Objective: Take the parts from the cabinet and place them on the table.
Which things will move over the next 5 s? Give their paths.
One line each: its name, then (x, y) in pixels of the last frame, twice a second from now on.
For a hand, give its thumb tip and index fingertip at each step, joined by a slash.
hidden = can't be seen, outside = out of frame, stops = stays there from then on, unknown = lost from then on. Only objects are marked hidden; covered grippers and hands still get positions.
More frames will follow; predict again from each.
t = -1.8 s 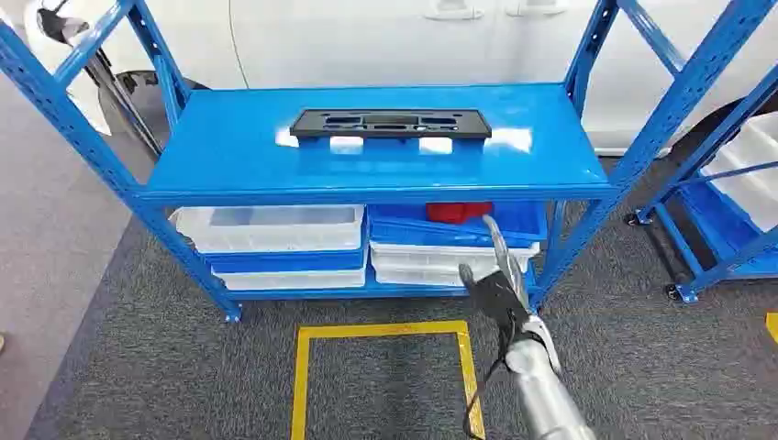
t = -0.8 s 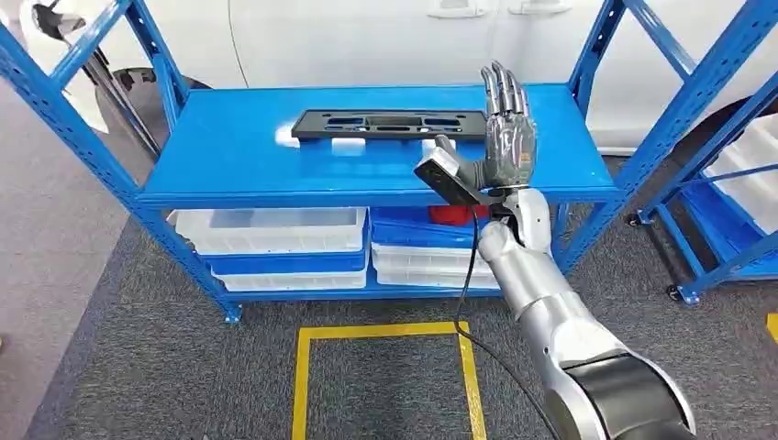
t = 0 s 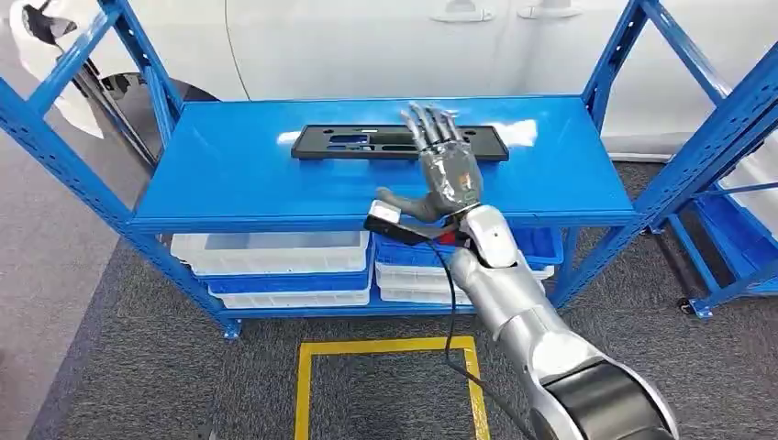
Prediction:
black plastic license plate holder: (400, 142) (422, 160) (413, 181) (438, 194) (425, 214) (431, 220) (438, 224) (441, 220) (419, 193) (402, 160) (451, 179)
right robot hand: (381, 192)/(404, 111) (350, 239)/(322, 173) (349, 235)/(315, 184) (339, 246)/(308, 199) (354, 249)/(322, 207) (392, 244)/(376, 199) (427, 240)/(426, 197) (439, 242)/(443, 211) (424, 228)/(426, 193) (409, 231)/(415, 188) (423, 283)/(445, 240)

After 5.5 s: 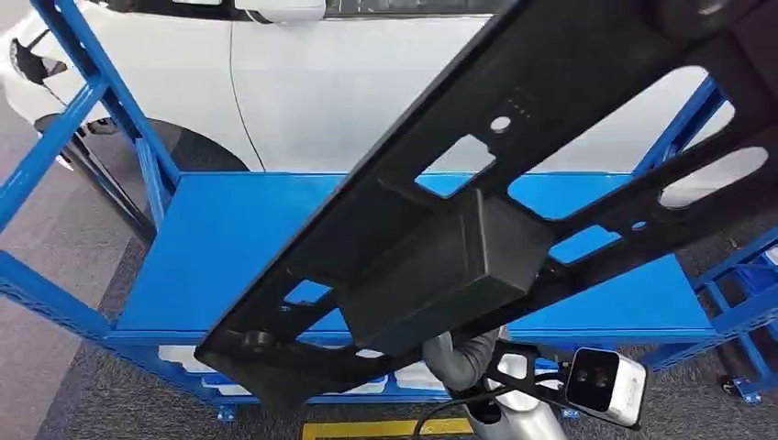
black plastic license plate holder: (501, 197) (505, 200) (500, 210) (494, 220) (489, 226) (488, 229) (499, 216) (514, 206) (551, 211) (599, 241) (622, 264)
right robot hand: (438, 334)/(474, 292) (441, 330)/(478, 290) (445, 334)/(482, 294) (447, 340)/(484, 299) (448, 344)/(487, 303) (449, 346)/(489, 305) (458, 330)/(495, 292) (466, 318)/(501, 282) (487, 316)/(520, 278) (516, 340)/(547, 300) (530, 363)/(560, 322)

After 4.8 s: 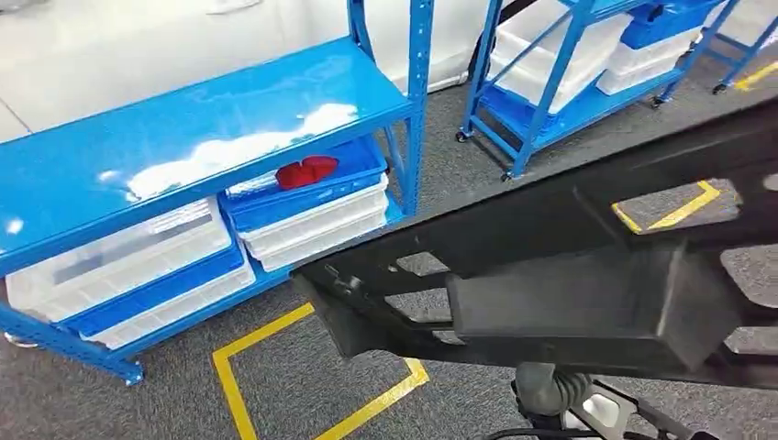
black plastic license plate holder: (626, 267) (616, 259) (608, 253) (611, 253) (620, 244) (610, 248) (649, 225) (634, 227) (597, 226) (511, 214) (463, 206)
right robot hand: (532, 365)/(562, 323) (527, 360)/(557, 319) (523, 357)/(553, 317) (527, 359)/(556, 317) (533, 354)/(562, 312) (527, 354)/(556, 312) (552, 336)/(573, 294) (539, 335)/(563, 294) (514, 333)/(542, 292) (452, 340)/(489, 297) (415, 325)/(462, 288)

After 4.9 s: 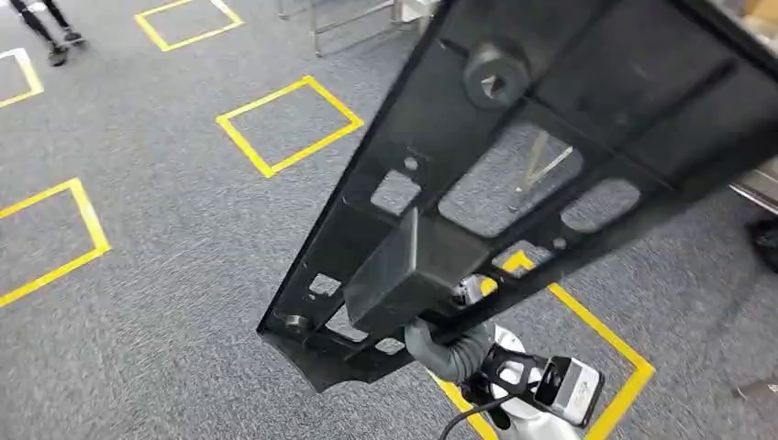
black plastic license plate holder: (464, 207) (459, 205) (457, 205) (469, 210) (481, 203) (490, 188) (493, 194) (492, 203) (492, 204) (489, 203) (477, 202)
right robot hand: (415, 326)/(462, 289) (415, 320)/(460, 285) (418, 318)/(461, 283) (427, 328)/(473, 290) (435, 323)/(483, 286) (440, 309)/(487, 273) (445, 314)/(490, 280) (445, 321)/(490, 285) (449, 320)/(493, 285) (447, 317)/(490, 282) (440, 313)/(484, 279)

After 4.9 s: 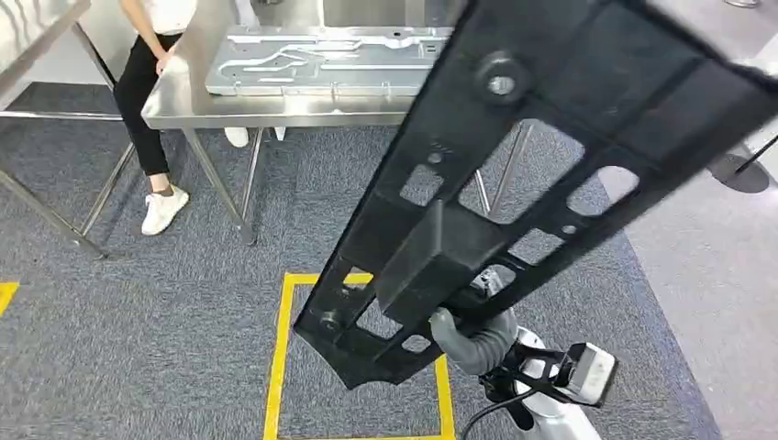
black plastic license plate holder: (477, 202) (477, 204) (491, 214) (499, 212) (521, 207) (549, 198) (552, 182) (571, 159) (644, 79) (535, 43) (435, 143)
right robot hand: (440, 314)/(484, 278) (441, 312)/(485, 280) (449, 327)/(496, 292) (456, 328)/(501, 292) (473, 323)/(514, 286) (493, 312)/(530, 275) (495, 297)/(534, 259) (510, 264)/(550, 230) (586, 146)/(620, 107) (520, 83)/(525, 36) (447, 158)/(435, 139)

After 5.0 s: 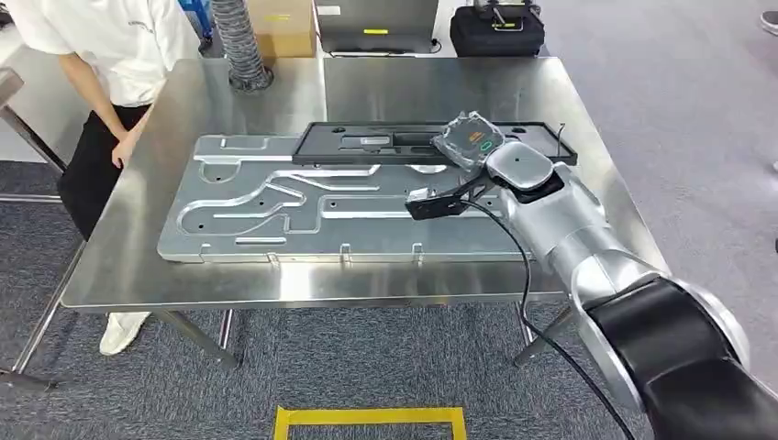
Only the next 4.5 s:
black plastic license plate holder: (435, 143) (425, 170) (417, 201) (411, 222) (419, 223) (417, 222) (411, 207) (405, 192) (396, 165) (388, 138)
right robot hand: (447, 158)/(435, 139) (440, 188)/(427, 167) (435, 220)/(421, 198) (432, 244)/(413, 209) (479, 246)/(491, 183) (729, 231)/(776, 194) outside outside outside outside

